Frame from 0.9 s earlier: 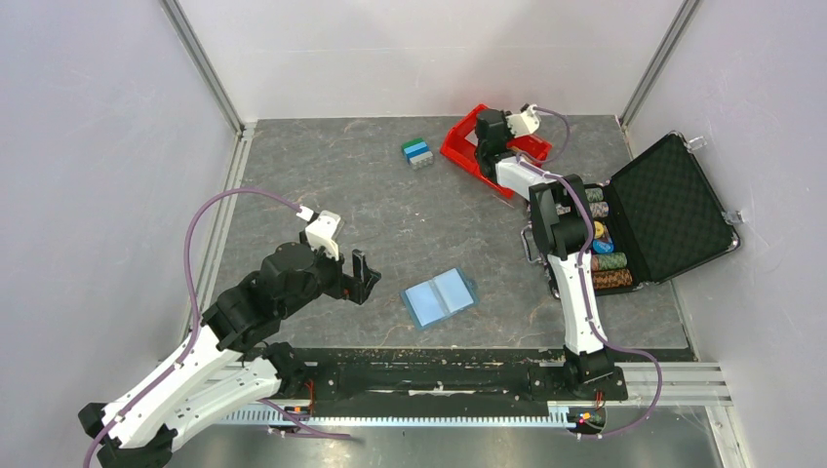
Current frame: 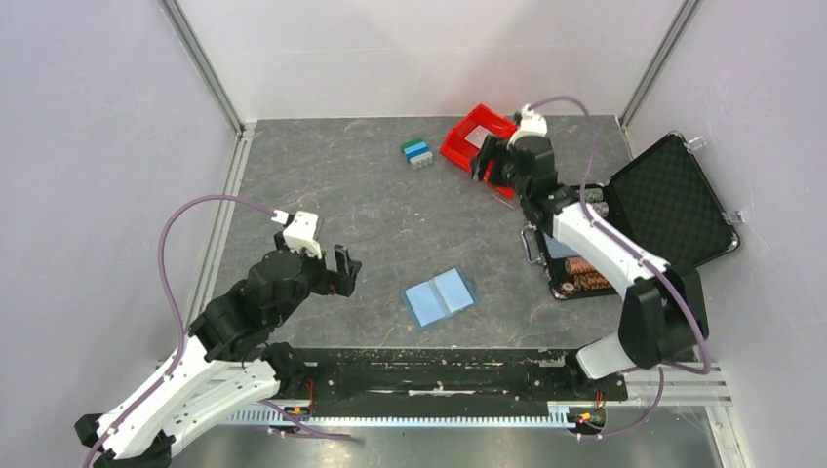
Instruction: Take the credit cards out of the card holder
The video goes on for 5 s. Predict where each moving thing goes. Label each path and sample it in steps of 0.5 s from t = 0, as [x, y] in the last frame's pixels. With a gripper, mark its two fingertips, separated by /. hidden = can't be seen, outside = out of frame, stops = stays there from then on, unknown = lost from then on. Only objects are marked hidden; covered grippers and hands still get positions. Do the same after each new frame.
robot's left gripper: [322, 253]/[359, 261] [311, 249]/[349, 255] [310, 249]/[348, 255] [310, 249]/[348, 255] [318, 252]/[355, 258] [350, 279]/[381, 280] [381, 304]/[395, 304] [408, 313]/[409, 313] [413, 314]/[413, 314] [395, 288]/[405, 288] [362, 254]/[381, 258]
robot's right gripper: [472, 162]/[498, 165] [413, 274]/[439, 262] [409, 308]/[434, 293] [414, 307]/[433, 295] [423, 302]/[429, 299] [440, 301]/[441, 301] [441, 308]/[442, 308] [441, 307]/[441, 307] [441, 308]/[443, 309] [430, 251]/[448, 245] [483, 151]/[492, 147]

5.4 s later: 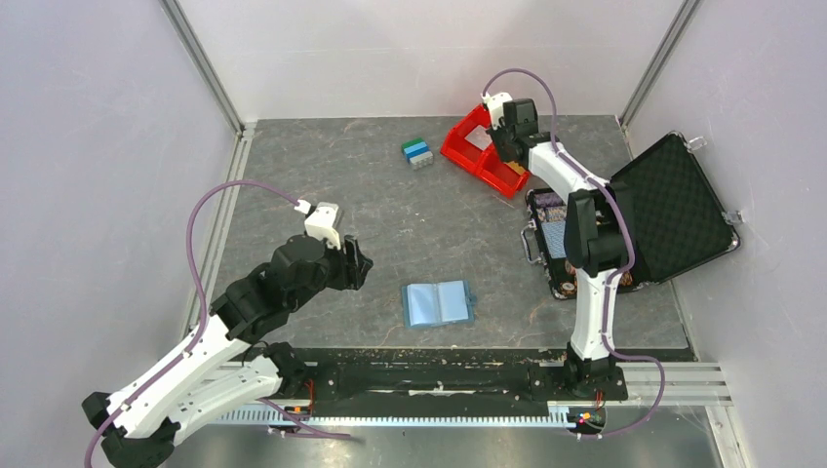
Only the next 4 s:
robot's left gripper: [349, 256]/[371, 261] [345, 255]/[367, 259] [345, 256]/[368, 260] [345, 256]/[369, 260] [345, 256]/[369, 260] [345, 256]/[369, 260] [345, 255]/[369, 259] [341, 255]/[366, 259] [333, 244]/[367, 250]
robot's right gripper: [504, 152]/[506, 151] [502, 159]/[504, 159] [508, 164]/[510, 163] [509, 165]/[510, 164] [505, 165]/[506, 165] [508, 166]/[509, 166] [512, 164]/[512, 164] [510, 160]/[511, 159] [491, 168]/[504, 163]

